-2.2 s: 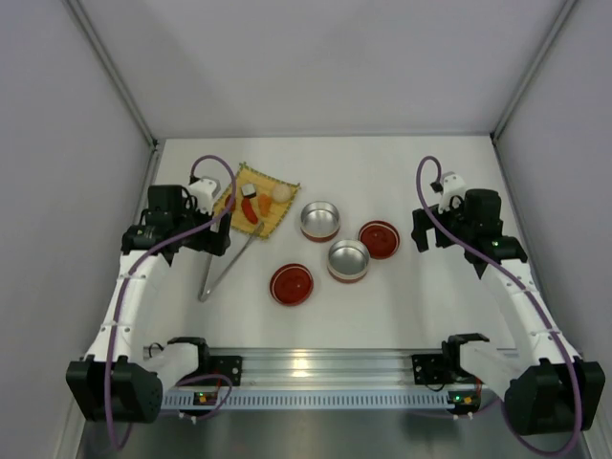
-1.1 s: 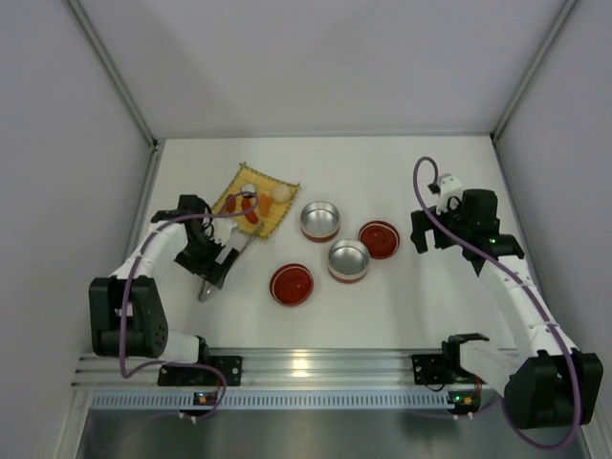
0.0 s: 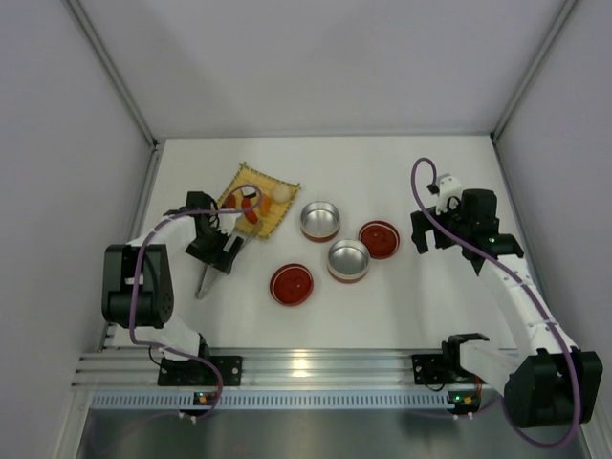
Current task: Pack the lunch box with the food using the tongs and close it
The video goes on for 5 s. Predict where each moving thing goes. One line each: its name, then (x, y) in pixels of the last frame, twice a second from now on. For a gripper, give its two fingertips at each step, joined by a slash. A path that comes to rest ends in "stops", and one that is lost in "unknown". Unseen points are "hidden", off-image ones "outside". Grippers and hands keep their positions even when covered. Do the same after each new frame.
metal tongs: (221, 254) (221, 250) (228, 221) (236, 211) (243, 203) (252, 201) (258, 202) (256, 201) (252, 195) (258, 195) (272, 210)
round cream bun: (280, 193) (280, 193) (280, 193) (280, 193) (280, 193) (280, 193) (280, 193) (281, 191) (281, 184) (292, 184) (305, 205)
robot's left gripper: (207, 261)/(230, 272) (215, 260)/(228, 266) (217, 232)/(231, 239) (222, 218)/(237, 224) (233, 212)/(246, 216) (241, 208)/(254, 210) (247, 211)/(259, 214) (250, 213)/(258, 215) (247, 204)/(254, 206) (251, 206)/(257, 209) (269, 226)/(274, 230)

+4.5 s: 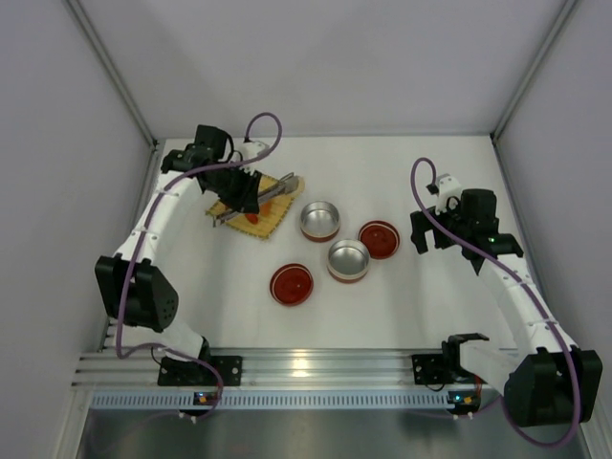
metal tongs: (259, 196) (273, 211) (282, 222) (285, 222) (287, 215) (267, 199) (224, 189) (215, 192) stops
round cream bun: (295, 186) (306, 206) (314, 220) stops
robot's left gripper: (253, 208)/(259, 211) (270, 227)/(275, 231) (274, 228)/(279, 232) (274, 229)/(282, 236) (275, 217)/(287, 227) (254, 203)/(267, 210) (208, 193)/(221, 201) (200, 195)/(211, 205) (200, 195)/(212, 205) (203, 195)/(214, 205) (207, 200)/(215, 206)

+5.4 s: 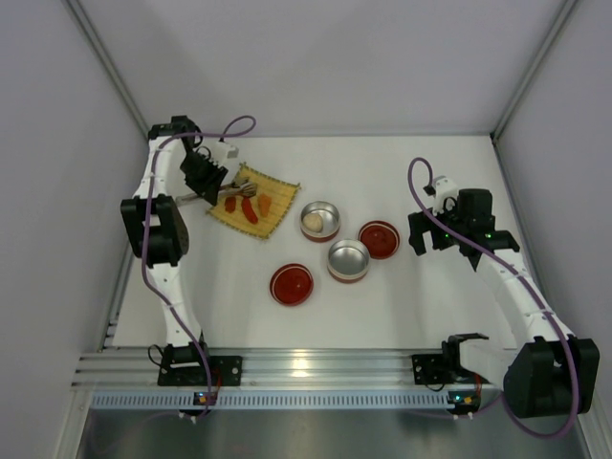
metal tongs: (220, 192) (216, 179) (270, 191) (292, 202) (291, 210) (280, 207) (262, 196) (226, 200) (219, 215) (233, 212) (236, 210)
black and white sushi roll: (249, 188) (247, 175) (308, 190) (329, 202) (327, 211) (327, 216) stops
robot's left gripper: (209, 199)/(216, 205) (207, 185)/(215, 191) (257, 196)/(263, 203) (282, 207)/(287, 214) (281, 218)/(287, 225) (281, 215)/(290, 226) (279, 211)/(286, 218) (207, 214)/(221, 218) (205, 234)/(220, 233) (222, 231)/(238, 230) (229, 230)/(245, 230)

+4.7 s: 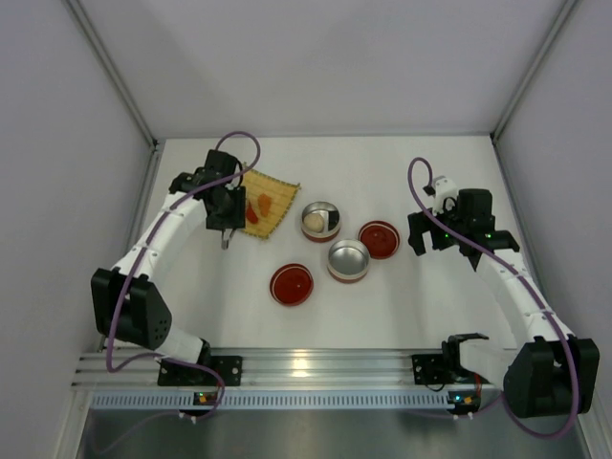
metal tongs: (232, 210) (239, 209) (242, 208) (243, 210) (243, 211) (239, 208) (235, 201) (275, 217) (307, 248) (310, 251) (312, 254)
red sausage: (250, 211) (251, 211) (251, 211) hidden hidden hidden (248, 190) (310, 204) (351, 242) (348, 246) (344, 251)
robot's left gripper: (225, 229)/(241, 228) (232, 229)/(248, 228) (235, 228)/(250, 227) (237, 230)/(251, 229) (239, 231)/(250, 230) (235, 230)/(244, 229) (231, 219)/(241, 219) (265, 214)/(272, 220) (300, 253)/(304, 261) (300, 258)/(304, 265) (304, 257)/(309, 265)

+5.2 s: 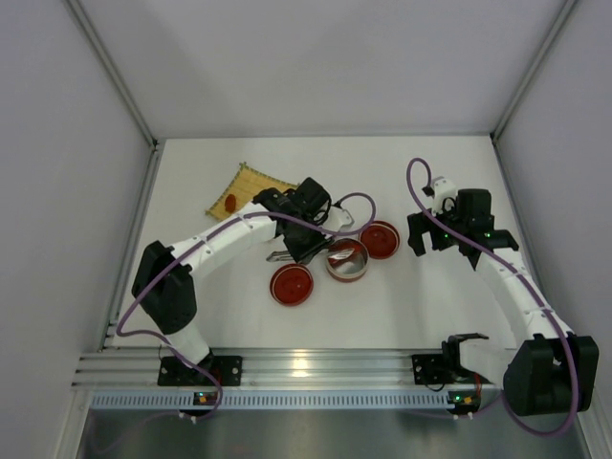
metal tongs: (312, 254) (312, 253) (312, 249) (310, 241) (260, 207) (240, 200) (246, 207) (247, 208) (246, 207) (245, 204) (285, 224)
orange fried food piece: hidden (264, 205) (264, 205) hidden (264, 205) (264, 205) (263, 204) (262, 202) (262, 197) (263, 191) (316, 213)
robot's left gripper: (303, 255)/(308, 263) (303, 254)/(307, 262) (302, 250)/(308, 263) (305, 241)/(311, 253) (252, 199)/(264, 205) (235, 215)/(250, 217) (241, 225)/(255, 226) (244, 223)/(254, 224) (239, 217)/(249, 218) (238, 214)/(248, 216) (288, 228)/(294, 237)

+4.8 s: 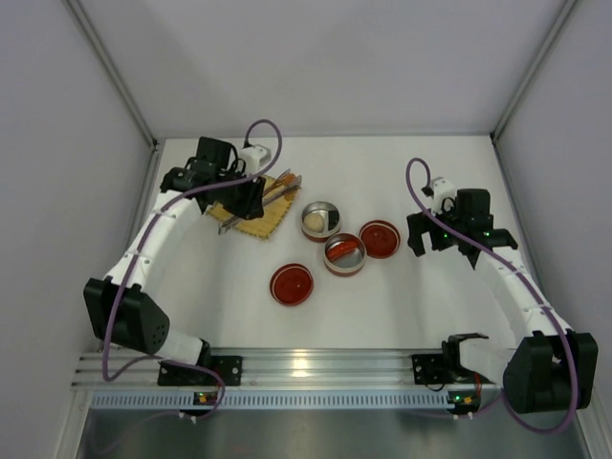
metal tongs: (262, 201) (311, 250) (312, 253) (304, 243) (285, 223) (267, 203) (240, 204) (227, 206) (215, 208) stops
orange fried food piece: (285, 184) (350, 247) (348, 252) (347, 255) stops
robot's left gripper: (254, 209)/(263, 214) (303, 253)/(307, 262) (304, 256)/(308, 264) (305, 255)/(310, 265) (305, 255)/(311, 267) (267, 215)/(276, 222) (203, 235)/(216, 234) (204, 233)/(218, 231) (209, 226)/(223, 225) stops

